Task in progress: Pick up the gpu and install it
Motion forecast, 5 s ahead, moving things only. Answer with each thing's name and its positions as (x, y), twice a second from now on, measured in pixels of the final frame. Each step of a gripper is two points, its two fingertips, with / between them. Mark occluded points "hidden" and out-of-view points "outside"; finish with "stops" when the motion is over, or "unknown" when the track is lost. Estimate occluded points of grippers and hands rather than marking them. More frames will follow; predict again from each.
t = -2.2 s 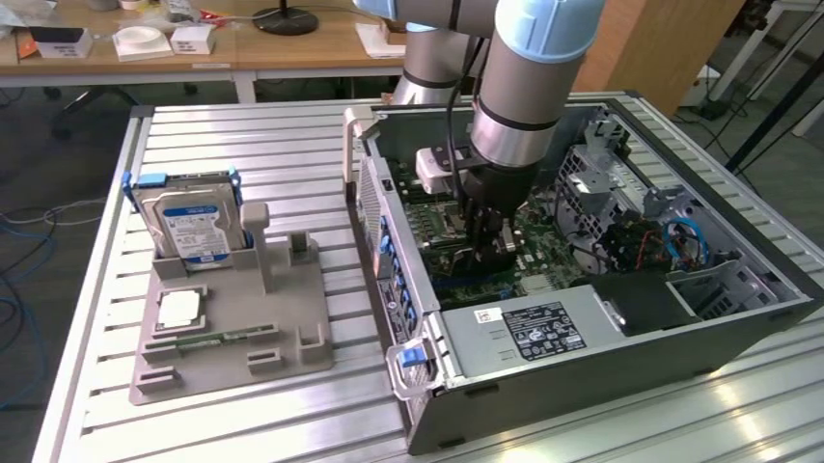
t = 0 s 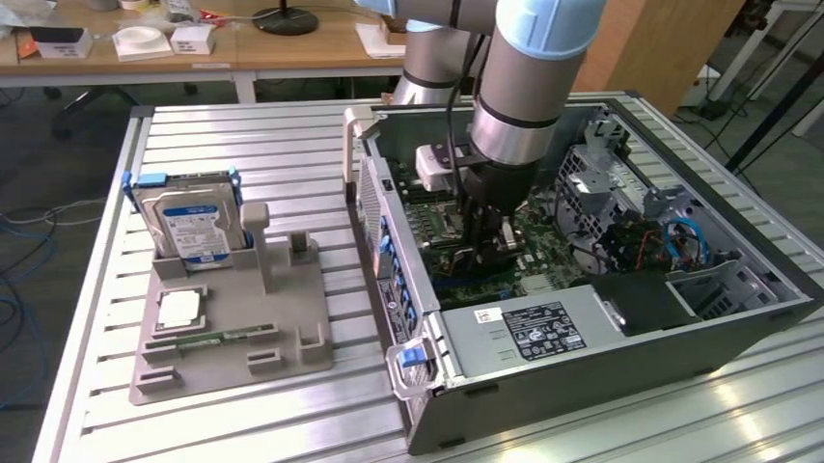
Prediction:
gripper: (468, 251)/(476, 269) (470, 242)/(479, 260) (472, 237)/(480, 255) (472, 237)/(481, 255) (474, 242)/(478, 251) stops

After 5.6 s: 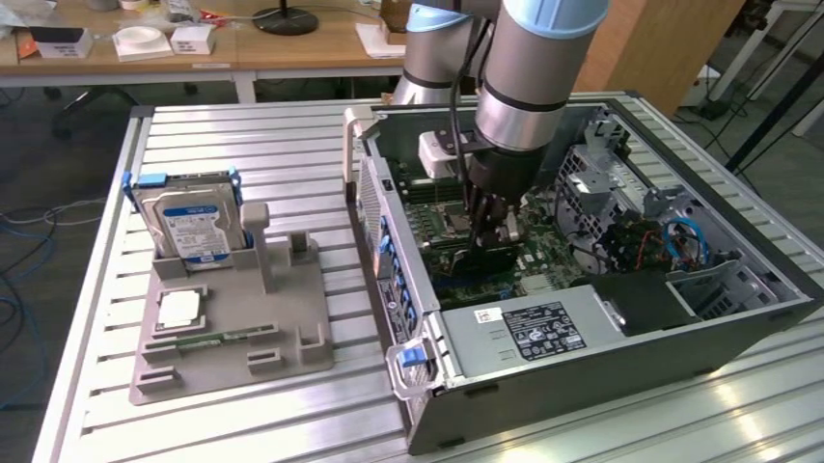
gripper: (475, 252)/(475, 253) (474, 254)/(475, 254) (476, 248)/(476, 248) (471, 246)/(472, 246) (460, 244)/(460, 245) (455, 240)/(455, 240) (467, 239)/(467, 240) (479, 241)/(479, 241) stops

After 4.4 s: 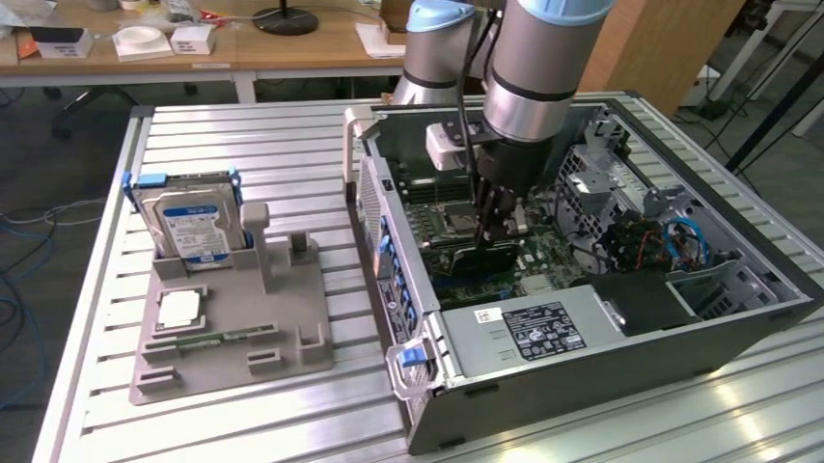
gripper: (482, 247)/(482, 247) (481, 247)/(481, 247) (481, 249)/(481, 250) (480, 250)/(480, 251) (480, 252)/(480, 252) (482, 245)/(482, 245) (476, 235)/(476, 235) (460, 230)/(461, 230) (448, 229)/(448, 230) (436, 232)/(436, 233) (436, 236)/(436, 236)

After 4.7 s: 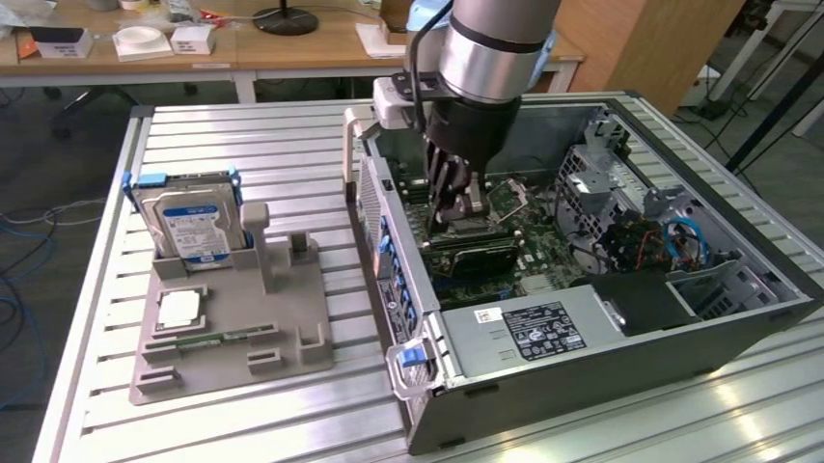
gripper: (435, 233)/(435, 233) (435, 237)/(435, 237) (432, 239)/(432, 239) (427, 238)/(427, 239) (418, 244)/(418, 244) stops

